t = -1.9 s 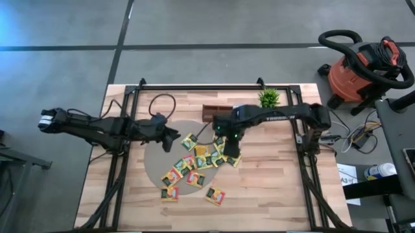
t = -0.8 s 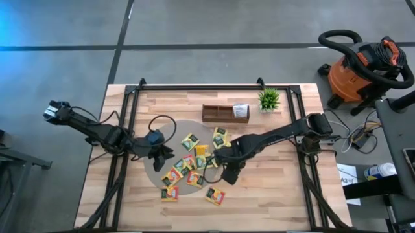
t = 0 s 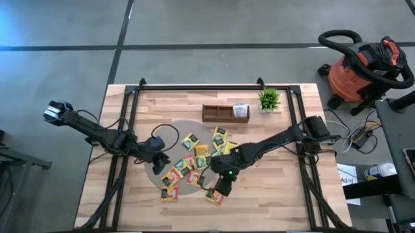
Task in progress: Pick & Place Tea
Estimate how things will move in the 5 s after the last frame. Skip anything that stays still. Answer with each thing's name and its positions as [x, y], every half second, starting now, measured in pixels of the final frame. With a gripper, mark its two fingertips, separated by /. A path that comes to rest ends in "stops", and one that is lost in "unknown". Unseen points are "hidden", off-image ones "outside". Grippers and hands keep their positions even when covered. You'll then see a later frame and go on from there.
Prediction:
red and yellow tea packet: [215, 196] [215, 196] [215, 196] hidden hidden hidden hidden [202, 187] stops
red and yellow tea packet: [196, 179] [196, 179] [196, 179] [196, 177] [196, 175] [196, 173] [194, 171] [192, 170] stops
robot's left gripper: [169, 158]/[170, 161] [184, 154]/[184, 155] [190, 175]/[191, 176] [192, 193]/[194, 195] [188, 199]/[190, 201] [185, 192]/[188, 195] [190, 190]/[193, 192] [200, 193]/[203, 196] stops
robot's right gripper: [221, 190]/[222, 187] [220, 189]/[219, 186] [224, 192]/[223, 188] [220, 199]/[219, 195] [210, 199]/[210, 196] [201, 195]/[202, 192] [199, 188]/[200, 184] [204, 180]/[205, 175] [206, 182]/[207, 175] [205, 183]/[204, 176] [203, 185]/[202, 178]

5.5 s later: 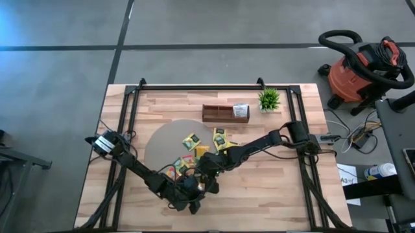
red and yellow tea packet: [202, 186] [202, 186] [202, 185] hidden hidden hidden hidden [225, 110] [225, 111] [224, 111] hidden
robot's left gripper: [202, 191]/[205, 195] [202, 189]/[204, 193] [202, 189]/[204, 193] [197, 183]/[199, 187] [189, 154]/[192, 157] [180, 134]/[183, 137] [176, 124]/[180, 127] stops
robot's right gripper: [201, 183]/[201, 176] [202, 185]/[201, 180] [203, 179]/[202, 179] [201, 169]/[201, 169] [211, 127]/[211, 127] [225, 102]/[225, 102] [225, 105]/[225, 105] [228, 104]/[228, 104] [225, 105]/[225, 105] [227, 107]/[227, 106] [226, 104]/[226, 98]

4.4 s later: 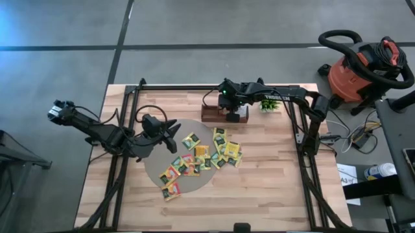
robot's left gripper: [176, 119]/[180, 123] [177, 121]/[181, 125] [176, 132]/[179, 136] [170, 160]/[174, 163] [174, 172]/[177, 174] stops
robot's right gripper: [226, 107]/[227, 106] [227, 106]/[227, 101] [219, 112]/[220, 106] [222, 141]/[222, 136] [225, 155]/[225, 150] [224, 155]/[224, 151] [224, 155]/[224, 152] [223, 153]/[223, 150] [222, 152]/[222, 149] [219, 152]/[220, 149] [218, 156]/[218, 154]

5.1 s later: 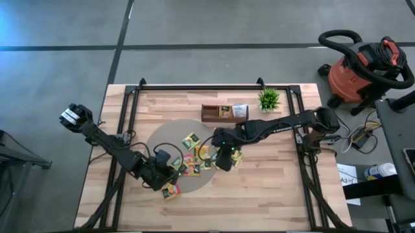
robot's left gripper: [175, 169]/[178, 171] [168, 182]/[171, 184] [166, 176]/[170, 178] [176, 168]/[179, 170] [184, 170]/[187, 173] [185, 170]/[188, 172] [185, 168]/[188, 170] [186, 168]/[189, 171] [190, 170]/[193, 173] [193, 157]/[196, 160] [191, 151]/[193, 153]
robot's right gripper: [217, 157]/[217, 154] [212, 160]/[213, 157] [207, 165]/[209, 161] [199, 165]/[200, 161] [200, 167]/[202, 164] [199, 167]/[202, 164] [199, 168]/[203, 165] [197, 165]/[199, 164] [197, 157]/[197, 156] [221, 116]/[221, 116] [227, 108]/[227, 108]

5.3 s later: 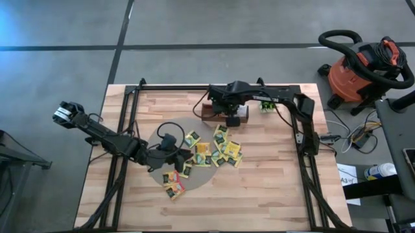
robot's left gripper: [190, 151]/[193, 153] [190, 151]/[192, 153] [189, 151]/[192, 154] [189, 151]/[192, 154] [189, 151]/[191, 154] [188, 151]/[191, 154] [186, 151]/[189, 154] [189, 152]/[192, 154] [186, 169]/[188, 171] [180, 171]/[182, 172] [165, 177]/[168, 178]
robot's right gripper: [228, 112]/[228, 112] [226, 112]/[226, 112] [227, 111]/[227, 111] [226, 109]/[226, 109] [226, 106]/[225, 102] [220, 100]/[220, 95] [209, 116]/[209, 112] [205, 123]/[206, 120] [215, 160]/[215, 155] [204, 171]/[205, 168] [197, 173]/[198, 170]

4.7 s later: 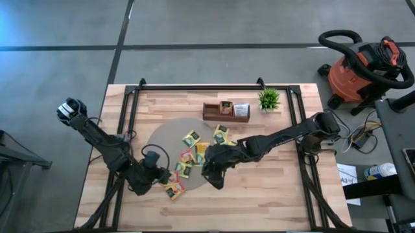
robot's left gripper: [168, 173]/[172, 174] [165, 177]/[168, 179] [160, 177]/[163, 180] [157, 178]/[158, 182] [156, 177]/[157, 181] [159, 178]/[160, 181] [161, 174]/[163, 176] [162, 177]/[164, 179] [163, 177]/[165, 178] [163, 176]/[164, 177] [163, 189]/[164, 190]
robot's right gripper: [202, 174]/[203, 170] [194, 174]/[196, 171] [179, 179]/[181, 177] [172, 179]/[175, 176] [175, 178]/[178, 176] [177, 180]/[179, 178] [175, 180]/[177, 178] [172, 175]/[174, 173] stops

